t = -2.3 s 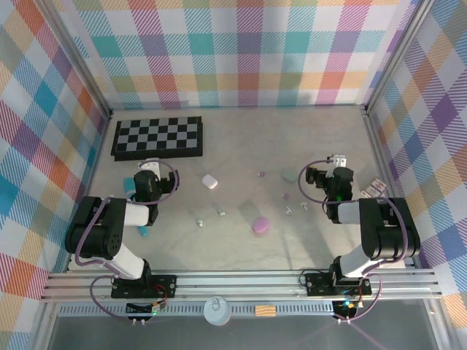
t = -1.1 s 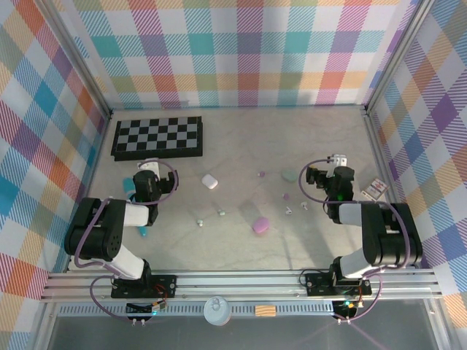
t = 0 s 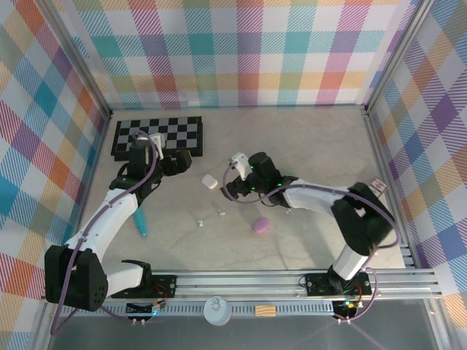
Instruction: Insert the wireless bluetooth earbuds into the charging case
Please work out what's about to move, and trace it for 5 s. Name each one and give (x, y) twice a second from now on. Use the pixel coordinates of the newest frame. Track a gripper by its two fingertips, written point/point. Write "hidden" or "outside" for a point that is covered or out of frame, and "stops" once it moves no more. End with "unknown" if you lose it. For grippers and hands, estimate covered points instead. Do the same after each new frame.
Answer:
white charging case: (209, 182) hidden (209, 182) (214, 181) (213, 177) (216, 175) (216, 172) (213, 166) (225, 164) (228, 164) (230, 165)
robot's left gripper: (163, 161)/(186, 156) (157, 168)/(179, 159) (158, 168)/(180, 160) (161, 171)/(182, 164) (188, 184)/(200, 174) (211, 182)/(216, 177) (215, 181)/(218, 179) (212, 168)/(214, 169) (227, 163)/(228, 167) stops
robot's right gripper: (224, 186)/(241, 170) (205, 186)/(220, 172) (207, 186)/(217, 177) (213, 188)/(219, 181) (216, 184)/(220, 174) (217, 185)/(220, 175) (215, 186)/(219, 175) (230, 183)/(237, 161) (233, 172)/(239, 158) (236, 170)/(240, 158) (238, 163)/(243, 150)

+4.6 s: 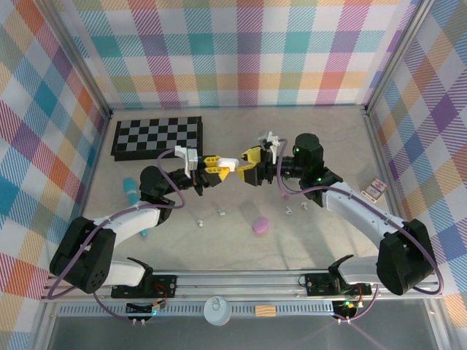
robot's left gripper: (228, 164)/(229, 169) (230, 167)/(231, 171) (230, 171)/(231, 176) (230, 171)/(231, 176) (229, 171)/(231, 176) stops
robot's right gripper: (238, 169)/(242, 157) (239, 160)/(244, 147) (249, 146)/(261, 133) (296, 172)/(313, 178) (292, 197)/(303, 204) (284, 204)/(290, 211) (283, 205)/(289, 212) (279, 194)/(285, 201) (283, 200)/(290, 206) (281, 203)/(288, 209) (278, 203)/(284, 208)

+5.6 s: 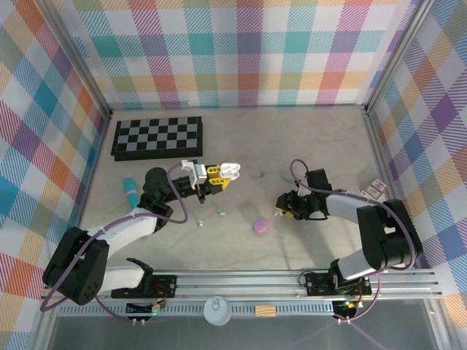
white charging case: (230, 171) (230, 171) (230, 171) (230, 172) (230, 172) (230, 173) (230, 171) (230, 171) (230, 171) (232, 172) (239, 174)
white earbud: (279, 213) (278, 214) (278, 215) (278, 216) (276, 215) (275, 215) (274, 217) (273, 218) (273, 217) (277, 211) (283, 196)
robot's right gripper: (276, 207)/(282, 211) (275, 208)/(281, 213) (274, 213)/(281, 216) (274, 214)/(281, 217) (274, 210)/(280, 213) (272, 209)/(277, 212) (272, 211)/(277, 214) (272, 215)/(277, 217) (273, 217)/(276, 218) (279, 207)/(282, 208) (286, 194)/(289, 194)

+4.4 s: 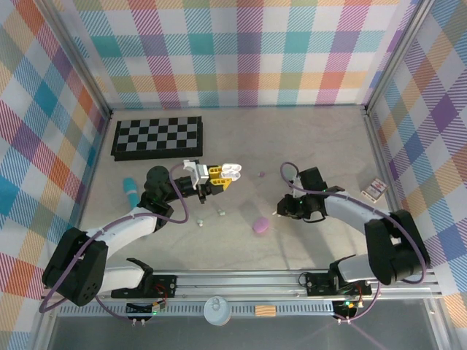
white charging case: (231, 172) (238, 174) (247, 178) (258, 181) (265, 180) (266, 179) (267, 178) (268, 176) (268, 174) (262, 178) (253, 178)
white earbud: (277, 214) (283, 197) (281, 188) (278, 180) (275, 176) (271, 176) (269, 176) (269, 176) (268, 176) (264, 180) (255, 181)
robot's left gripper: (229, 174)/(231, 179) (235, 175)/(237, 180) (246, 183)/(247, 187) (257, 184)/(258, 188) (264, 183)/(267, 186) (267, 182)/(269, 185) (267, 182)/(269, 186) (267, 180)/(269, 183) (267, 179)/(269, 182) (258, 178)/(261, 182) (247, 180)/(249, 184)
robot's right gripper: (277, 212)/(280, 213) (286, 196)/(289, 196) (284, 186)/(287, 185) (280, 180)/(283, 179) (274, 177)/(277, 176) (272, 177)/(274, 176) (270, 178)/(273, 177) (268, 179)/(271, 178) (265, 181)/(277, 176) (290, 169)/(304, 170) (294, 197)/(307, 202)

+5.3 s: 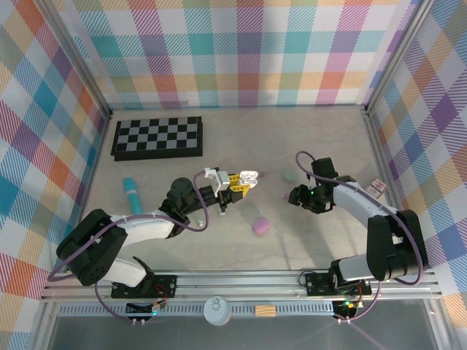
robot's right gripper: (292, 202)/(303, 207) (294, 200)/(305, 204) (291, 201)/(301, 206) (302, 189)/(314, 195) (299, 192)/(312, 198) (297, 190)/(309, 196) (295, 202)/(306, 209) (297, 190)/(309, 196) (296, 198)/(307, 205) (296, 208)/(308, 215) (300, 193)/(311, 197)

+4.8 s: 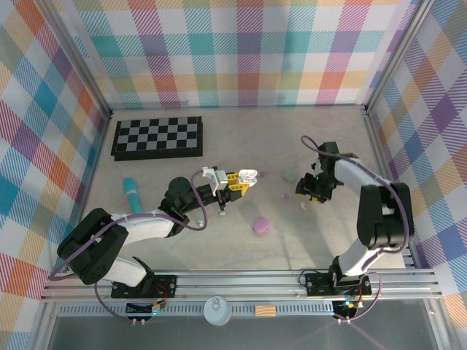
white charging case: (247, 177) (246, 177) (246, 178) (247, 178) (247, 178) (247, 177) (252, 171) (267, 166) (276, 164) stops
white earbud: (250, 180) (249, 180) (249, 181) (250, 181) (250, 181) (250, 180) (255, 174) (270, 168) (280, 165) stops
white earbud: (303, 206) (303, 206) (304, 206) (304, 205) (304, 205) (302, 203) (296, 188) (289, 170) (284, 161) stops
robot's left gripper: (245, 179)/(247, 183) (244, 178)/(246, 183) (244, 180)/(246, 185) (245, 180)/(246, 185) (244, 179)/(246, 184) (244, 179)/(246, 184) (248, 172)/(251, 176) (267, 168)/(270, 172) (276, 167)/(278, 171) (274, 165)/(277, 169) (274, 163)/(277, 167)
robot's right gripper: (299, 195)/(310, 199) (299, 199)/(311, 202) (300, 205)/(308, 207) (301, 203)/(306, 204) (299, 203)/(306, 205) (301, 203)/(305, 204) (296, 180)/(299, 182) (290, 161)/(293, 163) (285, 156)/(287, 158) stops

